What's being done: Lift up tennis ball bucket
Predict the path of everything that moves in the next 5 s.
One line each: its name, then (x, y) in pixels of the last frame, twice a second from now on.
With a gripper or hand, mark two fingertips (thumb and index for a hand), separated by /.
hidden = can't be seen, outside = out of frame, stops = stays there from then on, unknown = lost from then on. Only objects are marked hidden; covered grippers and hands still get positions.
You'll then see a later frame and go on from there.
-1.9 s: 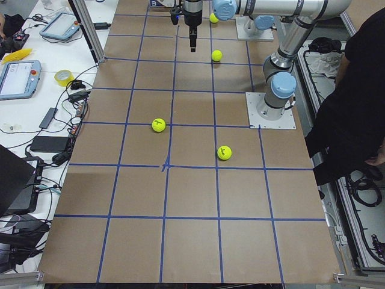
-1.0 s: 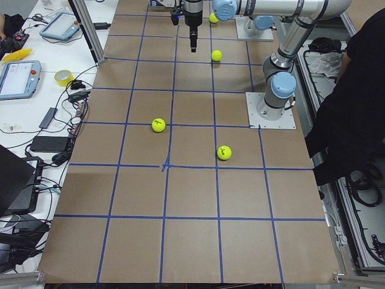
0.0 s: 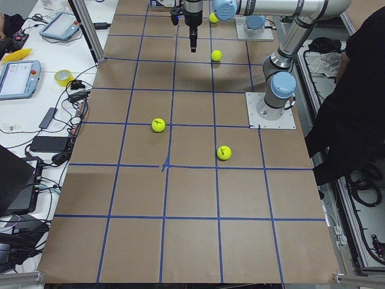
clear tennis ball can: (162, 2) (162, 2) (162, 2) (162, 2) (162, 2) (162, 1) (161, 0) (157, 8) (153, 16) (157, 32) (165, 51)
left gripper: outside outside outside outside outside outside outside outside (140, 23)/(152, 27) (147, 38)/(160, 40) (157, 57)/(171, 58)

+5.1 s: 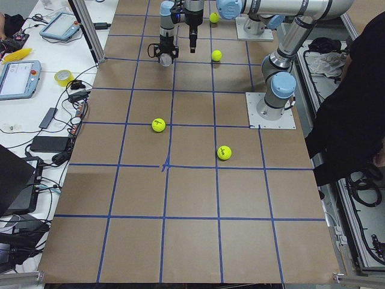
clear tennis ball can: (167, 54) (167, 56) (167, 58) (168, 59) (168, 59) (168, 59) (168, 59) (168, 59) (165, 54) (161, 48) (158, 47)
left gripper: (159, 61)/(173, 61) (157, 53)/(172, 54) (155, 45)/(171, 46) (154, 40)/(170, 41) outside outside outside outside outside outside outside
right gripper: (192, 52)/(192, 48) (192, 54)/(192, 49) (192, 55)/(192, 51) (189, 56)/(189, 52) (176, 57)/(177, 53) (160, 61)/(161, 56) (159, 69)/(160, 65) (165, 73)/(165, 69) (162, 67)/(163, 64) (159, 60)/(159, 57) (156, 55)/(157, 52)
person's hand: (374, 159)/(375, 165) (376, 164)/(378, 171) (378, 170)/(381, 177) (379, 176)/(383, 183) (376, 183)/(380, 191) (378, 173)/(382, 179) (372, 157)/(376, 163) (364, 134)/(361, 140) (364, 131)/(361, 137) stops

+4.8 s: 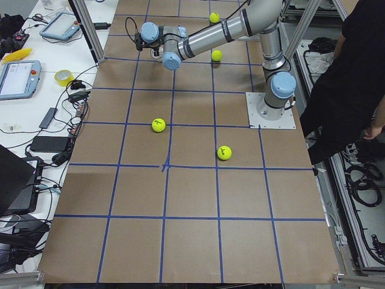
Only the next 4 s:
clear tennis ball can: (158, 45) (157, 51) (156, 58) (156, 63) stops
right gripper: (156, 55)/(157, 52) (156, 54)/(156, 51) (155, 52)/(155, 49) (154, 50)/(155, 48) (155, 49)/(157, 47) (158, 44)/(160, 41) (164, 36)/(165, 32) (171, 45)/(172, 41) (177, 51)/(177, 47)
person's hand: (365, 131)/(364, 138) (364, 130)/(362, 136) (363, 130)/(359, 134) stops

